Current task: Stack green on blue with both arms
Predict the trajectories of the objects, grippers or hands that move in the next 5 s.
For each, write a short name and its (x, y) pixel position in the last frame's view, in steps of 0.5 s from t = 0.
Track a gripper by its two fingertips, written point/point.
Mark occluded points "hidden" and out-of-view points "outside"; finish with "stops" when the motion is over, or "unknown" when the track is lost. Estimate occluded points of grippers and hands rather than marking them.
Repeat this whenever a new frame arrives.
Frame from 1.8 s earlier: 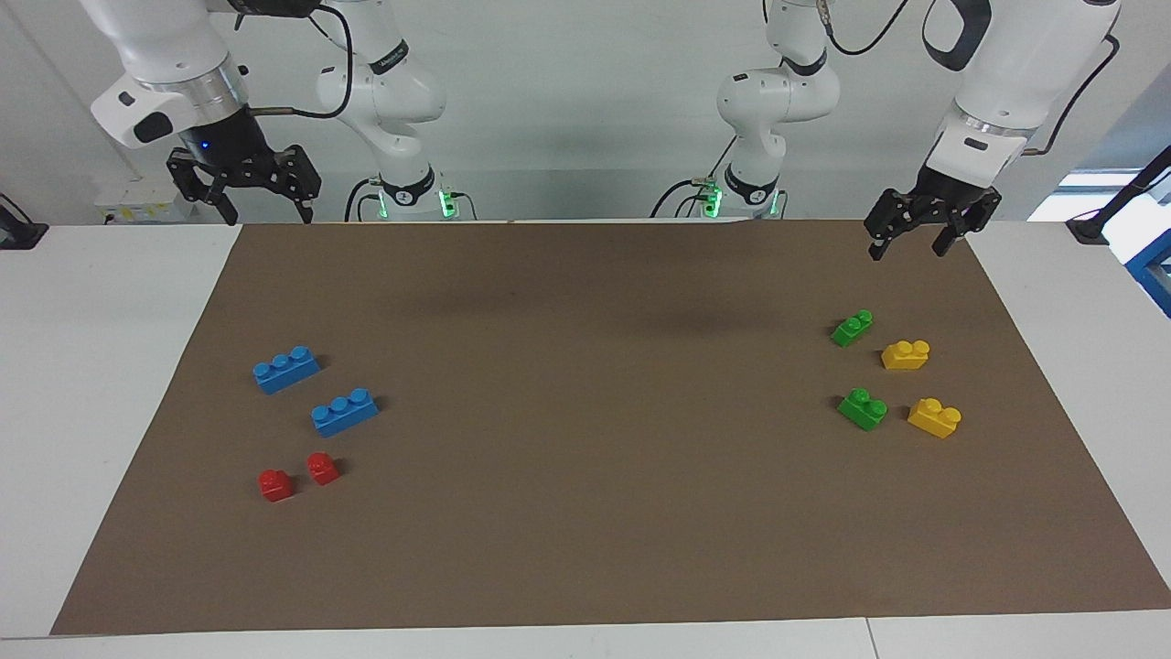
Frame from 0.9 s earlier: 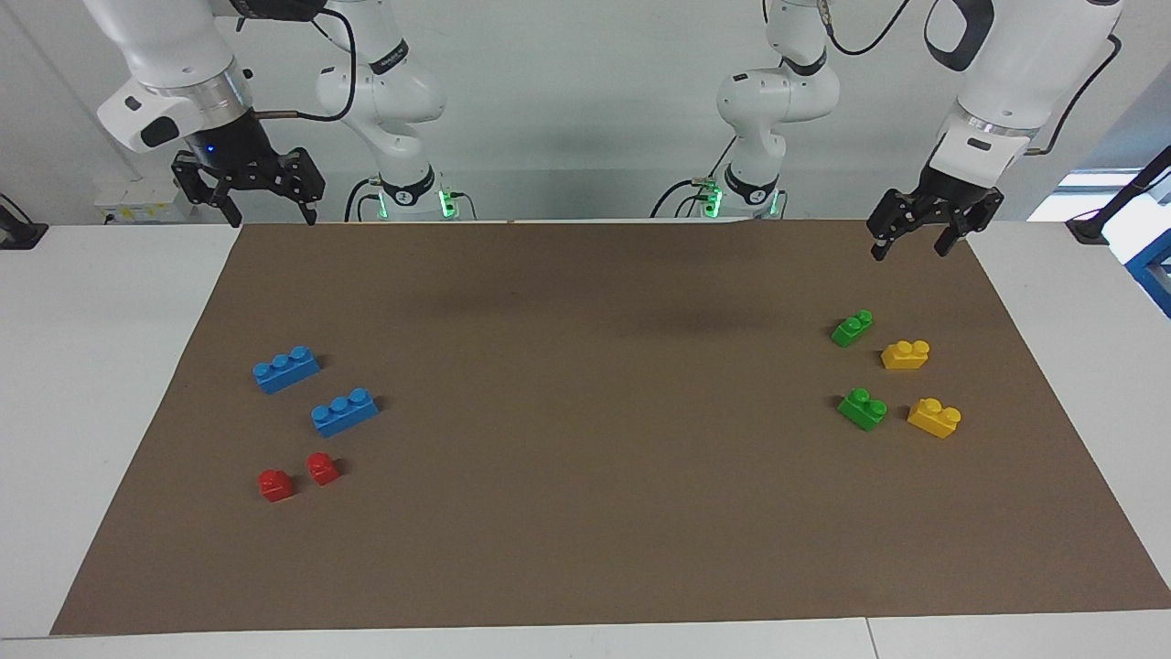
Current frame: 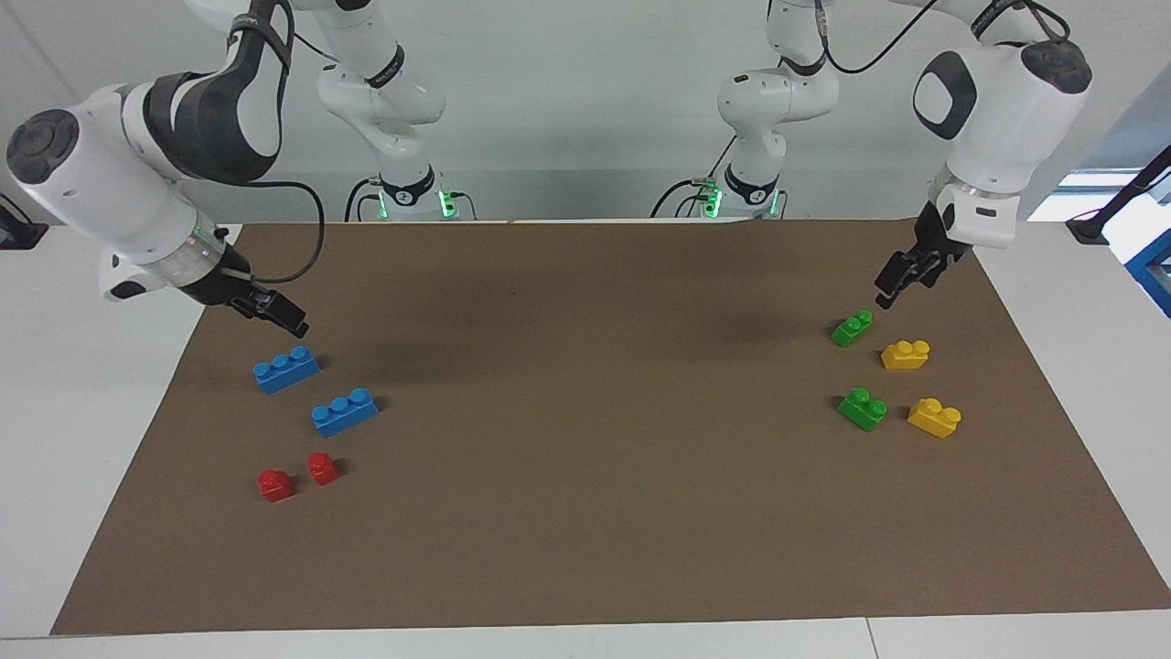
long blue brick: (346, 412) (346, 412) (346, 412) (346, 412) (346, 412) (346, 412) (346, 412) (346, 412) (346, 412) (356, 414) (370, 416)
green brick: (862, 408) (862, 408) (862, 408) (862, 408) (862, 408) (862, 408) (862, 408) (864, 410) (868, 367) (842, 330) (804, 303)
robot's left gripper: (880, 329)/(916, 306) (873, 385)/(897, 355) (866, 408)/(880, 371) (866, 425)/(881, 389) (860, 427)/(875, 390) (862, 427)/(874, 397) (865, 422)/(870, 408) (869, 425)/(874, 411) (880, 386)/(886, 371) (861, 329)/(863, 313) (808, 314)/(804, 297)
robot's right gripper: (269, 325)/(307, 351) (300, 357)/(320, 394) (317, 368)/(332, 408) (326, 381)/(340, 421) (317, 392)/(329, 433) (319, 403)/(329, 445) (317, 404)/(327, 446) (324, 400)/(335, 441) (329, 400)/(340, 438) (337, 412)/(342, 427) (374, 415)/(377, 431)

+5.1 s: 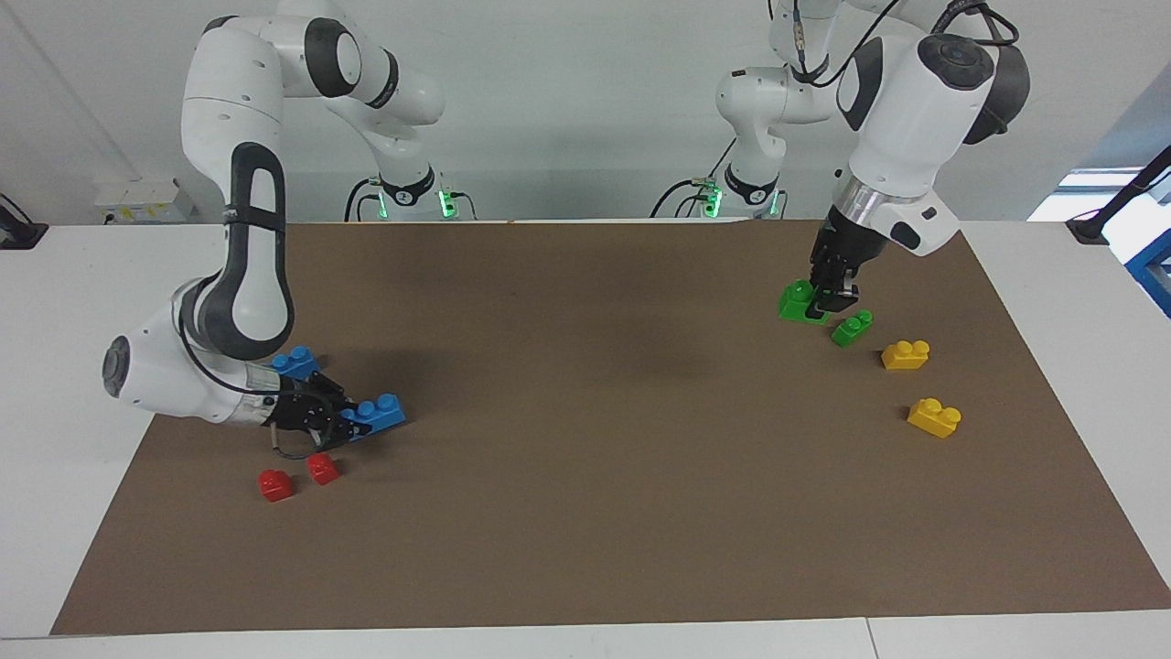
long blue brick: (373, 417) (498, 421) (575, 421) (590, 417) stops
green brick: (801, 302) (739, 289) (695, 284) (664, 318) (642, 346) (626, 374) (611, 387) (608, 391) (606, 403) stops
robot's left gripper: (801, 312)/(796, 295) (751, 300)/(745, 284) (706, 295)/(702, 279) (675, 322)/(671, 305) (644, 360)/(639, 343) (633, 390)/(627, 373) (619, 397)/(613, 381) (617, 402)/(611, 386) stops
robot's right gripper: (392, 417)/(395, 433) (487, 417)/(489, 435) (563, 416)/(564, 434) (590, 412)/(590, 428) stops

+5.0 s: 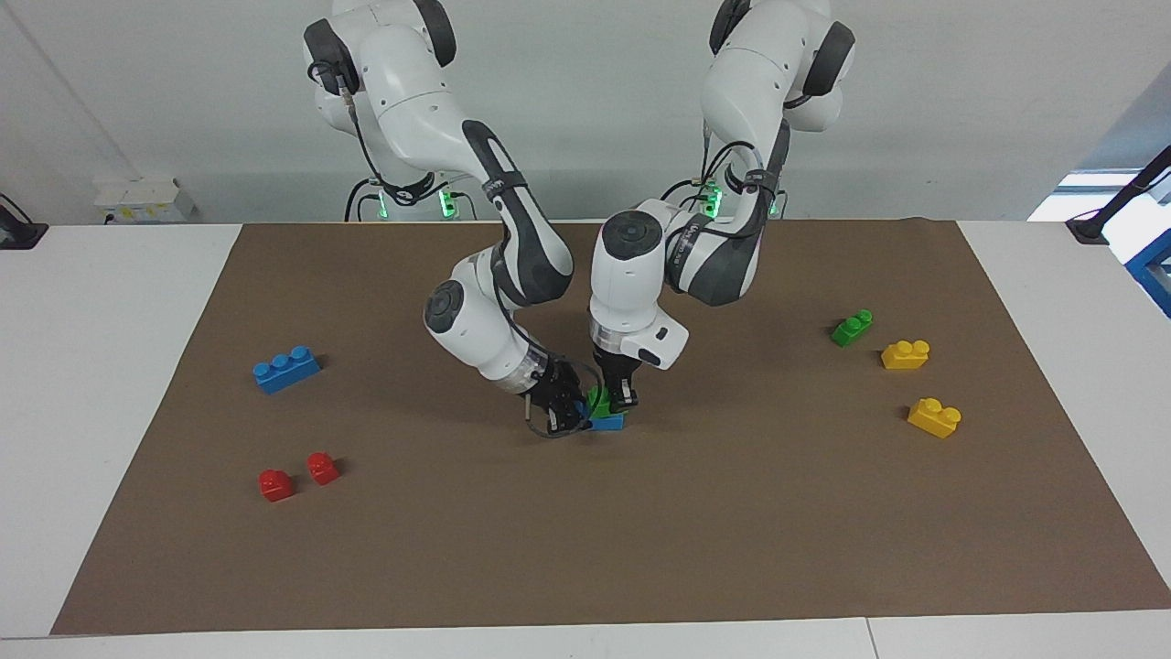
robot's left gripper: (616, 411)/(611, 395) (613, 412)/(609, 396) (613, 413)/(609, 397) (613, 414)/(608, 398) (615, 421)/(606, 388) (615, 423)/(604, 380) (626, 447)/(613, 405) (625, 447)/(612, 404) (626, 424)/(617, 380) (635, 382)/(630, 338) (668, 333)/(671, 288)
robot's right gripper: (587, 410)/(588, 427) (587, 410)/(588, 427) (587, 410)/(588, 427) (587, 410)/(587, 427) (587, 410)/(587, 427) (585, 402)/(586, 429) (582, 392)/(583, 435) (580, 393)/(581, 437) (581, 393)/(581, 436) (580, 393)/(581, 436) (559, 396)/(558, 441)

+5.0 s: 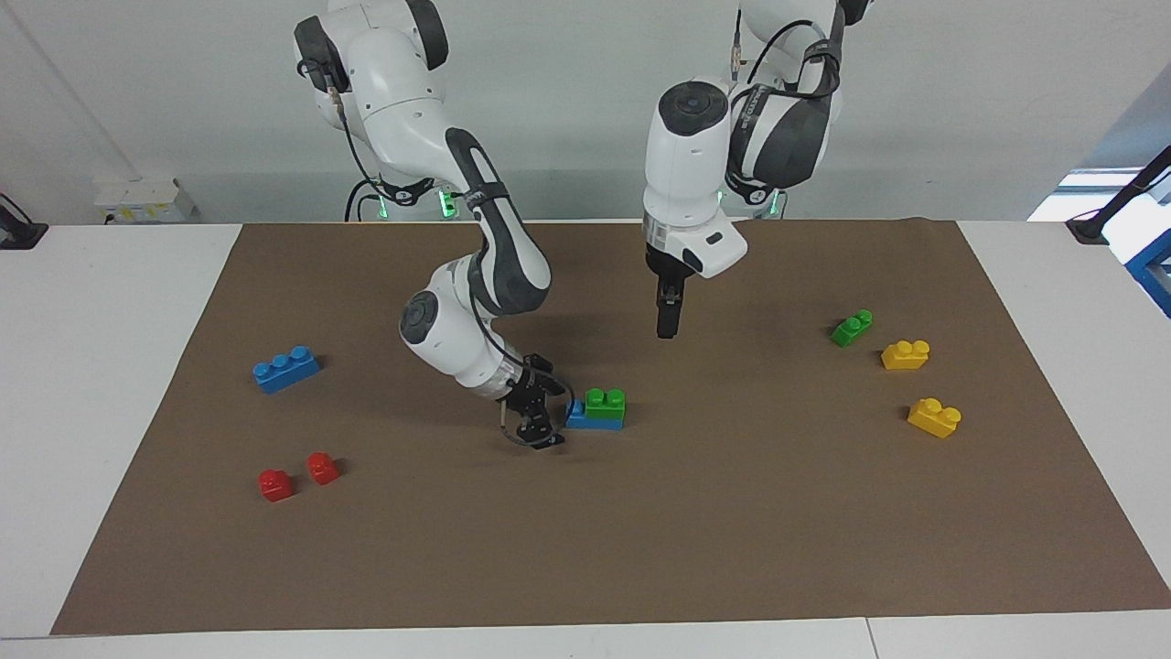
robot's left gripper: (666, 336)/(668, 291) (713, 300)/(727, 257) (748, 285)/(767, 245) (808, 291)/(840, 259) (866, 283)/(907, 259) (873, 273)/(920, 255) (883, 264)/(938, 254) (882, 256)/(939, 248) (878, 231)/(939, 228) stops
robot's right gripper: (561, 396)/(561, 441) (472, 393)/(476, 440) (395, 353)/(415, 392) (299, 282)/(349, 294) (261, 239)/(323, 245) (257, 236)/(320, 243) (254, 252)/(317, 260) (243, 255)/(307, 264) (250, 258)/(313, 267) (249, 259)/(314, 265) (242, 265)/(307, 272)

